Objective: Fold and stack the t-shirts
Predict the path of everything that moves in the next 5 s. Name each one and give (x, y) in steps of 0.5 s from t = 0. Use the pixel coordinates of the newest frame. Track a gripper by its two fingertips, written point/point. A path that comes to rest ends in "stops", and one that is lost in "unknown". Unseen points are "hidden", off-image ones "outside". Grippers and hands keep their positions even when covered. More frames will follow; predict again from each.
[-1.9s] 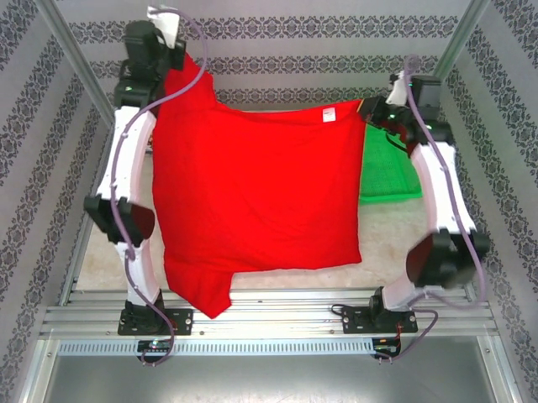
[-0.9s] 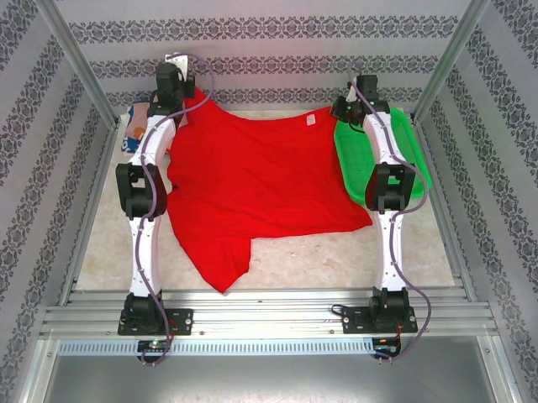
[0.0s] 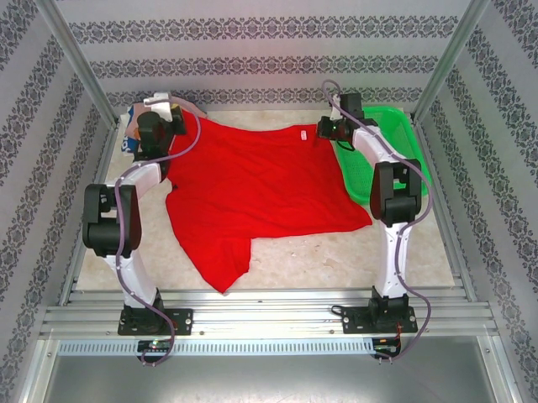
green plastic basket: (381, 154) (382, 154) (381, 154) (384, 154) (396, 152) (399, 151) (399, 151) (399, 151) (401, 153) (405, 157) (406, 159)
robot's left gripper: (174, 105)/(174, 105) (176, 129)/(177, 129) (184, 146)/(185, 146) (200, 175)/(200, 175) (193, 186)/(194, 185) (177, 142)/(178, 142) (171, 118)/(172, 118) (178, 121)/(179, 121) (182, 135)/(183, 135) (179, 151)/(180, 151) (181, 153)/(182, 153)
robot's right gripper: (321, 129)/(321, 129) (320, 147)/(320, 147) (320, 160)/(320, 160) (320, 181)/(320, 181) (347, 169)/(348, 169) (343, 124)/(343, 124) (338, 110)/(338, 110) (342, 116)/(343, 116) (338, 123)/(338, 123) (339, 134)/(339, 134) (337, 139)/(337, 139)

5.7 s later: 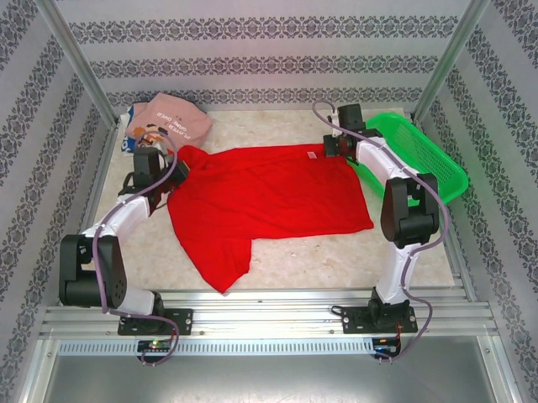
robot's left gripper: (185, 167)/(185, 167) (186, 187)/(187, 187) (179, 197)/(180, 197) (177, 203)/(178, 202) (176, 214)/(176, 213) (165, 212)/(166, 212) (167, 215)/(168, 215) (154, 215)/(170, 203) (167, 174)/(182, 164) (178, 175)/(190, 168) (173, 162)/(175, 162)
robot's right gripper: (331, 146)/(331, 146) (334, 156)/(334, 156) (338, 162)/(339, 162) (344, 169)/(344, 169) (346, 174)/(346, 174) (351, 164)/(351, 164) (351, 168)/(351, 168) (345, 170)/(359, 171) (326, 175)/(343, 175) (317, 196)/(336, 195) (310, 220)/(328, 219)

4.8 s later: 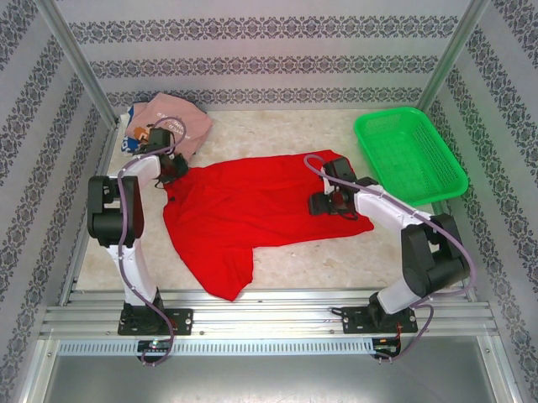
red t-shirt: (256, 209) (253, 207) (250, 207) (250, 207) (250, 207) (250, 207) (250, 209) (250, 211) (250, 211) (248, 209) (245, 206)
robot's left gripper: (180, 173)/(182, 172) (168, 153)/(176, 151) (155, 153)/(176, 146) (197, 198)/(210, 198) (205, 184)/(216, 185) (208, 175)/(209, 175) (211, 188)/(212, 189) (199, 191)/(218, 194) (165, 201)/(180, 197) (163, 185)/(172, 181) (151, 175)/(164, 169)
robot's right gripper: (314, 207)/(332, 206) (309, 226)/(326, 225) (304, 220)/(322, 219) (300, 216)/(318, 215) (302, 221)/(320, 221) (302, 220)/(320, 220) (302, 222)/(320, 221) (300, 217)/(318, 216) (298, 214)/(315, 213) (297, 226)/(315, 225) (301, 221)/(320, 222)

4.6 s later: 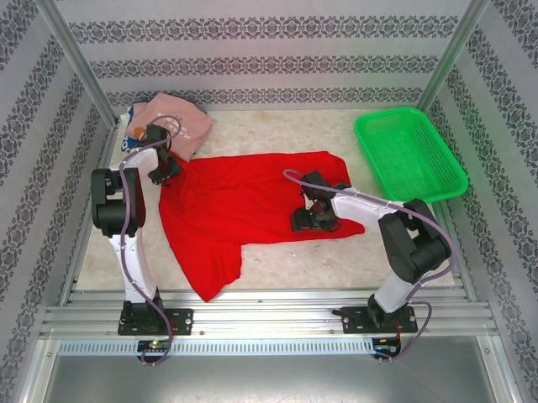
robot's left gripper: (164, 178)/(172, 175) (146, 175)/(164, 166) (176, 154)/(200, 146) (207, 167)/(227, 161) (225, 173)/(240, 168) (221, 178)/(235, 174) (216, 181)/(229, 176) stops
robot's right gripper: (297, 227)/(315, 226) (305, 204)/(325, 205) (315, 152)/(332, 157) (334, 154)/(345, 160) (331, 152)/(338, 157) (326, 159)/(333, 164) (327, 153)/(333, 158) (326, 158)/(332, 163) (327, 160)/(328, 160) (335, 156)/(335, 156) (338, 143)/(341, 147)

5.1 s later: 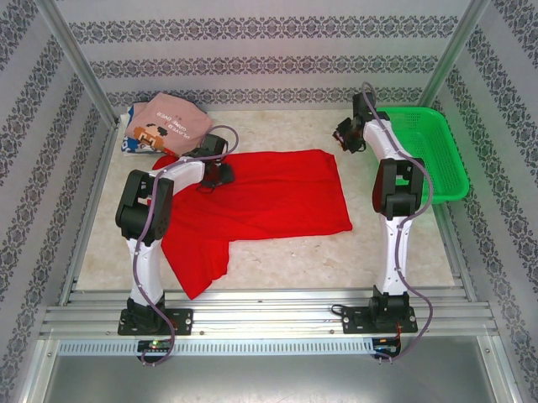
robot's left gripper: (217, 182)/(229, 179) (217, 182)/(229, 179) (218, 183)/(229, 180) (218, 184)/(230, 181) (218, 184)/(230, 181) (219, 184)/(230, 181) (219, 185)/(229, 182) (219, 185)/(230, 182) (220, 186)/(232, 183) (220, 184)/(239, 177) (215, 156)/(236, 145)
robot's right gripper: (338, 140)/(341, 144) (330, 145)/(333, 149) (329, 152)/(332, 155) (328, 156)/(330, 158) (329, 155)/(329, 155) (332, 150)/(332, 150) (335, 138)/(335, 138) (333, 129)/(337, 136) (333, 150)/(338, 155) (329, 163)/(334, 167) (329, 167)/(331, 168)

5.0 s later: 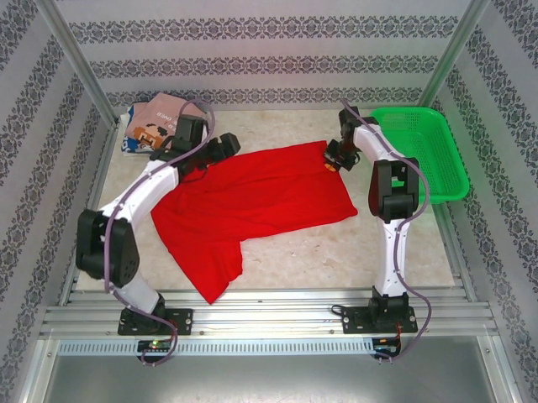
robot's left gripper: (214, 156)/(235, 146) (183, 205)/(205, 190) (182, 220)/(201, 206) (173, 232)/(189, 220) (165, 239)/(180, 225) (166, 196)/(185, 183) (186, 181)/(202, 176) (191, 183)/(201, 181) (198, 184)/(202, 183) (206, 194)/(209, 194) (211, 209)/(224, 208)
robot's right gripper: (330, 167)/(331, 168) (330, 164)/(335, 167) (329, 167)/(335, 171) (331, 164)/(331, 164) (331, 163)/(336, 167) (313, 167)/(322, 172) (299, 168)/(317, 175) (294, 165)/(313, 169) stops

